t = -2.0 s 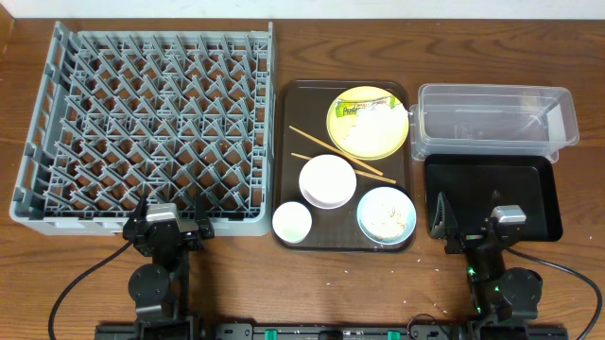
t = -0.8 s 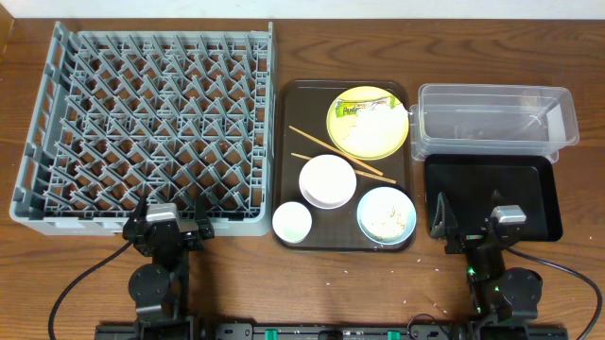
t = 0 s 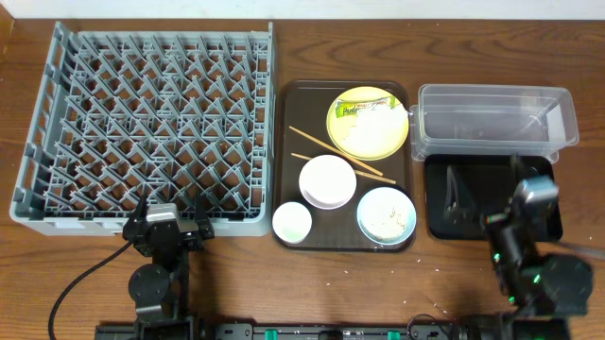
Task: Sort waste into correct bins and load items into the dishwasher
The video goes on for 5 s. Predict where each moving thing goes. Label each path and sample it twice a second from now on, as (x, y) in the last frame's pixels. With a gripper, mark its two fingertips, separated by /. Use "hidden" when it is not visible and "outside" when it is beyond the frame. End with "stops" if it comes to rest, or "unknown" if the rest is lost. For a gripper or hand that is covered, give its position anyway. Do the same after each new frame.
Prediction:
green snack wrapper: (366, 106) (366, 106) (366, 106) (366, 106) (365, 118) (375, 111) (456, 100) (477, 105) (479, 113) (480, 120) (480, 120)
crumpled white napkin: (375, 127) (375, 127) (375, 127) (375, 127) (375, 129) (387, 115) (465, 110) (483, 118) (481, 128) (479, 136) (479, 136)
robot's right gripper: (451, 164)/(510, 153) (409, 57)/(454, 46) (332, 75)/(374, 74) (358, 94)/(388, 121) (372, 113)/(378, 118) (368, 105)/(368, 105) (483, 75)/(483, 75) (491, 95)/(500, 133) (458, 80)/(498, 106) (349, 203)/(388, 191) (357, 230)/(368, 223)

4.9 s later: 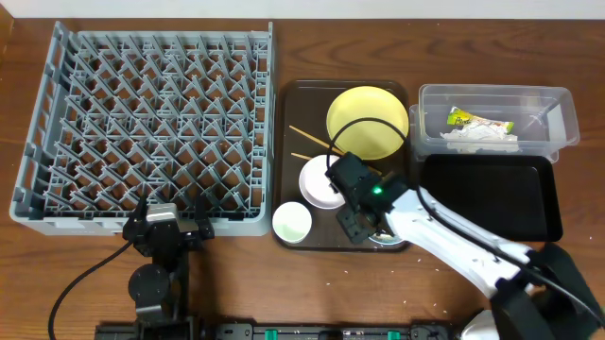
light blue bowl: (386, 215) (388, 211) (438, 175) (465, 185) (489, 189) (485, 185) (442, 173) (399, 161) (384, 175) (385, 201) (385, 213)
rice food scraps: (386, 218) (388, 213) hidden (478, 216) (482, 215) stops
robot's right gripper: (351, 227)/(372, 215) (366, 228)/(366, 228) (403, 177)/(403, 177) (450, 178)/(450, 178) (488, 177)/(488, 177) (515, 180)/(515, 180) (521, 178)/(521, 178) (450, 153)/(450, 153) (354, 182)/(354, 182) (352, 220)/(352, 220) (356, 228)/(368, 224)

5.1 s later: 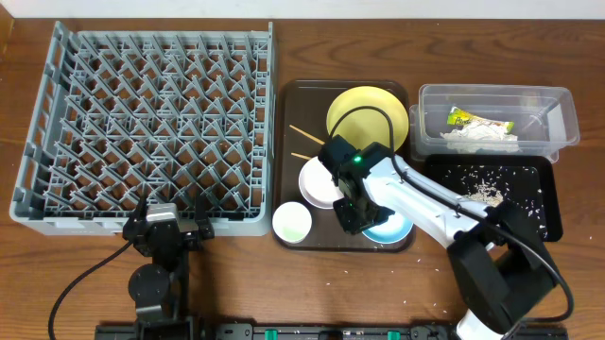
white cup: (292, 222) (292, 222) (292, 222) (306, 202) (341, 152) (340, 121) (315, 124) (290, 143) (268, 156) (261, 160) (262, 157)
robot's left gripper: (142, 198)/(193, 192) (142, 198)/(193, 192) (143, 198)/(193, 191) (144, 199)/(193, 191) (155, 194)/(201, 185) (235, 133)/(254, 125) (268, 164)/(266, 140) (268, 160)/(268, 149) stops
robot's right gripper: (356, 228)/(368, 223) (315, 185)/(342, 176) (303, 219)/(312, 215) (304, 222)/(304, 222) (338, 173)/(338, 173) (364, 121)/(364, 121) (314, 123)/(314, 123) (277, 153)/(277, 153) (271, 149)/(271, 149) (264, 154)/(264, 154) (264, 154)/(264, 152)

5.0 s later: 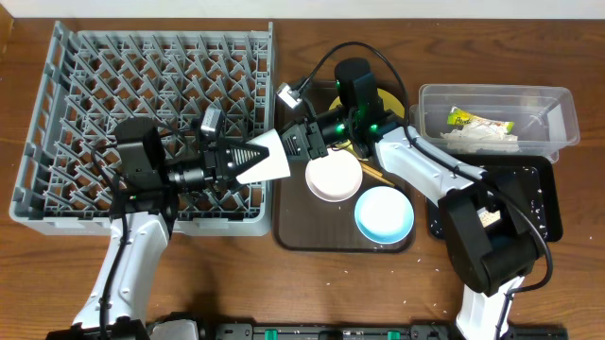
white cup: (262, 157) (244, 148) (211, 143) (210, 162) (233, 188) (236, 194) (236, 200) stops
robot's left gripper: (267, 158)/(268, 151) (252, 140)/(257, 132) (180, 146)/(202, 127) (194, 166)/(226, 157) (221, 188)/(251, 185) (217, 190)/(248, 188) (212, 190)/(252, 188) (239, 144)/(282, 146) (291, 150)/(324, 158) (298, 159)/(319, 167) (301, 158)/(315, 164)
robot's right gripper: (264, 154)/(264, 152) (319, 113)/(318, 108) (315, 114)/(321, 114) (354, 103)/(397, 90) (371, 108)/(417, 96) (371, 108)/(417, 96) (371, 108)/(417, 96) (372, 105)/(419, 93) (378, 107)/(426, 96) stops

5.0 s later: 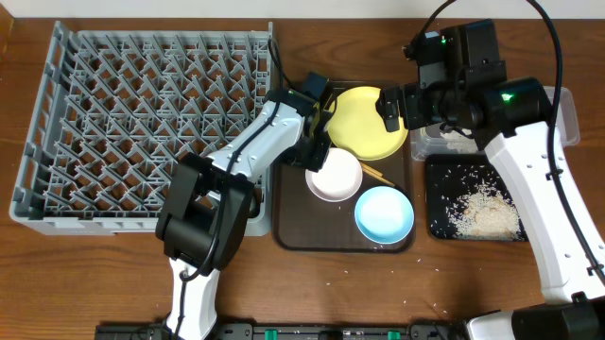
pale pink bowl: (334, 175) (334, 175) (335, 172) (317, 163) (280, 100) (218, 43) (214, 49) (223, 54) (236, 67) (242, 85) (245, 97)
robot's left gripper: (301, 158)/(315, 164) (303, 162)/(313, 166) (313, 162)/(314, 162) (291, 147)/(292, 148) (242, 80)/(243, 80) (195, 38)/(197, 38) (195, 49)/(196, 49) (208, 54)/(209, 54) (227, 69)/(236, 73) (244, 68)/(267, 76) (264, 65)/(297, 76)
robot's right gripper: (379, 106)/(427, 95) (415, 86)/(469, 79) (491, 64)/(558, 71) (491, 64)/(558, 72) (491, 64)/(558, 72) (491, 64)/(558, 72) (491, 64)/(558, 72) (491, 64)/(558, 72) (491, 64)/(558, 72) (488, 78)/(554, 86) (487, 83)/(553, 91)

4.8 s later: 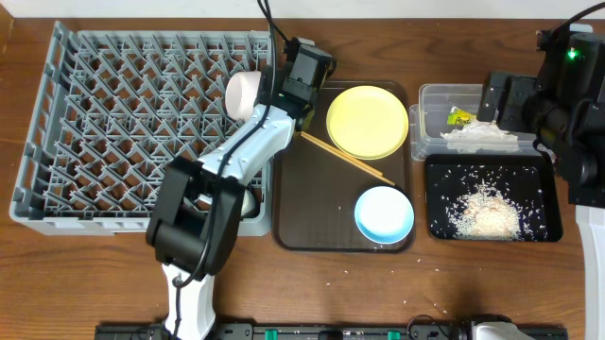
light blue bowl: (385, 214) (385, 214) (385, 214) (363, 200) (310, 163) (256, 127) (223, 113) (222, 129) (228, 141) (233, 150) hidden
robot's left gripper: (266, 69)/(294, 78) (294, 130)/(326, 140) (339, 189)/(367, 197) (351, 200)/(366, 204) (337, 169)/(338, 169) (201, 99)/(203, 99) (206, 105)/(207, 105) (200, 130)/(201, 130) (207, 148)/(211, 149) (211, 153)/(228, 157) (235, 133)/(262, 138)

